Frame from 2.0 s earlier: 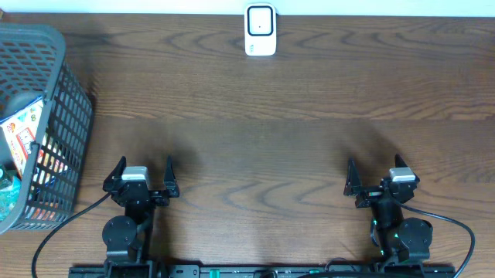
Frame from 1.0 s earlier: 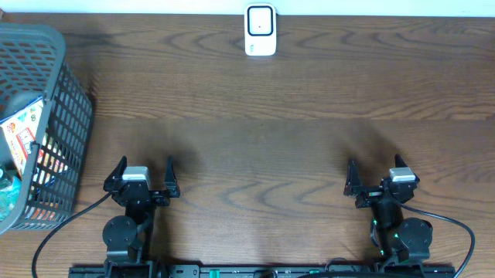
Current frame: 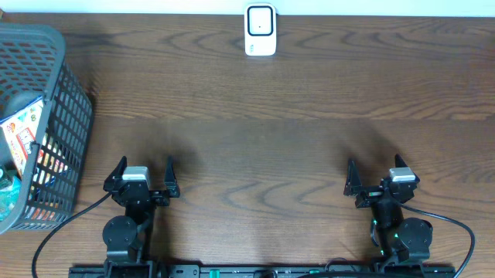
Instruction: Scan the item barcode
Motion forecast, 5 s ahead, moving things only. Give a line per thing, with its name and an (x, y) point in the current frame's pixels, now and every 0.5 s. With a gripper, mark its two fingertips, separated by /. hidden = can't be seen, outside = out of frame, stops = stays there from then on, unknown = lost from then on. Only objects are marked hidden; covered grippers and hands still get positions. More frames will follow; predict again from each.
left gripper: (124, 157)/(169, 156) (127, 153)/(176, 163) (131, 150)/(183, 169) (104, 118)/(161, 143) (66, 39)/(122, 73) (0, 8)/(17, 15) outside (0, 85)/(11, 94) (3, 95)/(35, 105) (13, 100)/(41, 108) (25, 107)/(41, 111)

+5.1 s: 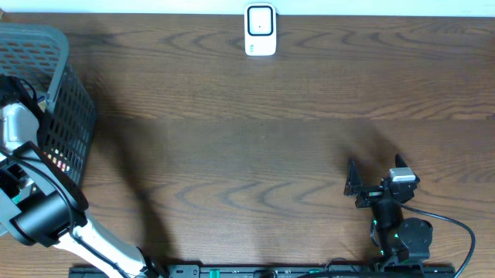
white and yellow snack bag: (37, 139) (28, 128) (20, 98) (161, 56) (258, 86) (292, 114) stops
left gripper: (28, 108)/(40, 111) (25, 103)/(37, 108) outside (149, 56)/(160, 58) (253, 72)/(260, 85) (248, 76)/(257, 101) (133, 44)/(148, 75) (0, 104)/(20, 113) (0, 133)/(25, 139) (0, 154)/(26, 158) (0, 161)/(21, 165)

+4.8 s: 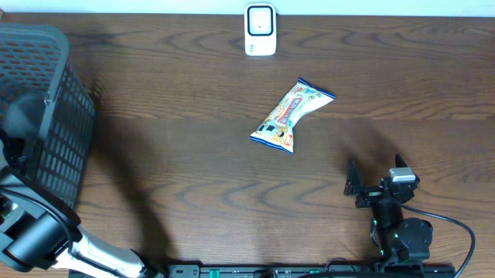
left gripper: (0, 158)/(23, 162) (0, 166)/(19, 170) (0, 166)/(20, 168) (0, 164)/(16, 167) (0, 164)/(20, 167) (1, 167)/(22, 170) (1, 169)/(23, 172) (4, 173)/(22, 175) (7, 174)/(20, 176) (6, 168)/(19, 170) outside

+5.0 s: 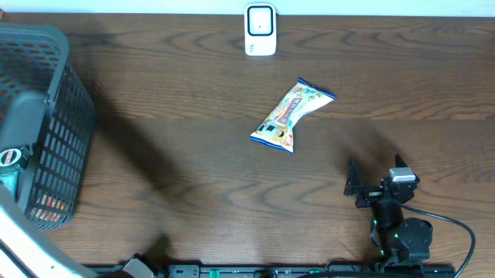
small teal tissue pack: hidden (168, 12) (230, 62) (267, 92) stops
small orange tissue pack: (49, 208) (49, 208) (49, 208) (49, 208) (49, 208) (49, 208) hidden hidden hidden hidden (2, 77)
left gripper: outside (169, 23)/(186, 28) (224, 58)/(235, 71) (243, 65)/(252, 83) (91, 94)/(100, 104) (2, 124)/(14, 128) (8, 153)/(27, 158) (19, 178)/(39, 183) (26, 172)/(39, 176) (13, 127)/(23, 134) (0, 83)/(8, 91)

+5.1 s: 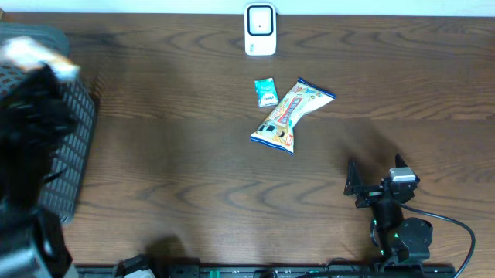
small orange tissue pack: (40, 59) (221, 79) (246, 109) stops
left gripper: (32, 71)/(49, 69) (214, 69)/(224, 85) (213, 86)/(222, 106) (64, 55)/(88, 77) (0, 115)/(10, 119) (0, 149)/(22, 153) (0, 171)/(23, 175) (0, 185)/(16, 187) outside outside outside

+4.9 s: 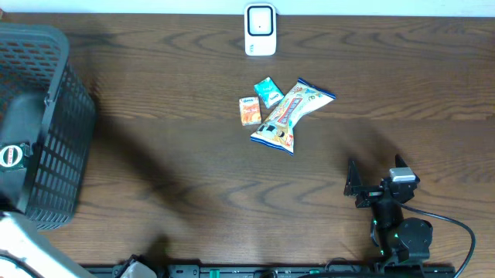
dark green box with round white logo: (12, 156) (12, 156) (12, 156) (12, 156) (12, 156) hidden hidden hidden hidden hidden (90, 22)
left gripper: outside outside (216, 76)/(225, 102) (149, 53)/(162, 82) (42, 94)/(52, 112) (0, 135)/(11, 143) (0, 141)/(19, 147) (0, 147)/(26, 151) (3, 150)/(25, 153) outside (87, 29)/(110, 28)

